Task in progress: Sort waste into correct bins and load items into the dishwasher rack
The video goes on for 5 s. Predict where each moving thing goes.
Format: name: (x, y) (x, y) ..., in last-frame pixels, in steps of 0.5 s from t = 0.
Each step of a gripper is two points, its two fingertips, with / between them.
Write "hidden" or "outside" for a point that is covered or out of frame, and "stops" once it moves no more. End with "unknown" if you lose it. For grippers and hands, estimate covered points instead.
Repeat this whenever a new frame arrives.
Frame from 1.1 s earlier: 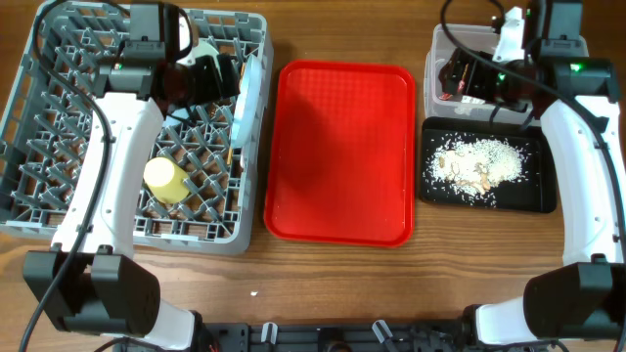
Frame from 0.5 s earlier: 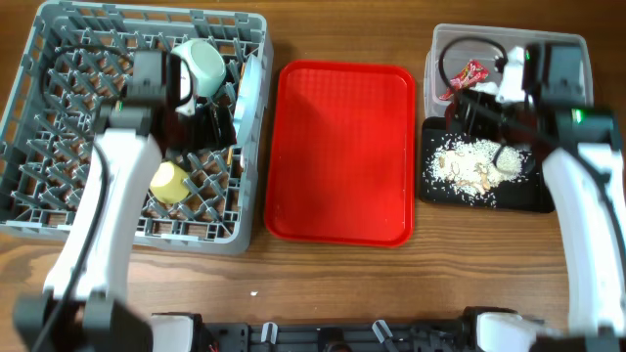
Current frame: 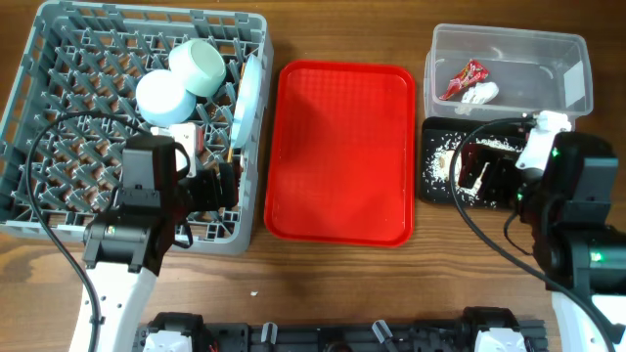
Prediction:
robot's left gripper: (183, 172)/(234, 171) (183, 172)/(234, 171) (183, 172)/(234, 170) (183, 172)/(234, 170) (183, 172)/(234, 170) (183, 172)/(234, 170) (183, 172)/(234, 170) (183, 172)/(234, 170) (175, 182)/(227, 180) (174, 176)/(226, 177) (166, 173)/(219, 177)
robot's right gripper: (465, 147)/(520, 157) (458, 147)/(510, 158) (460, 149)/(513, 158) (480, 157)/(546, 155) (460, 170)/(523, 163) (441, 180)/(496, 172) stops

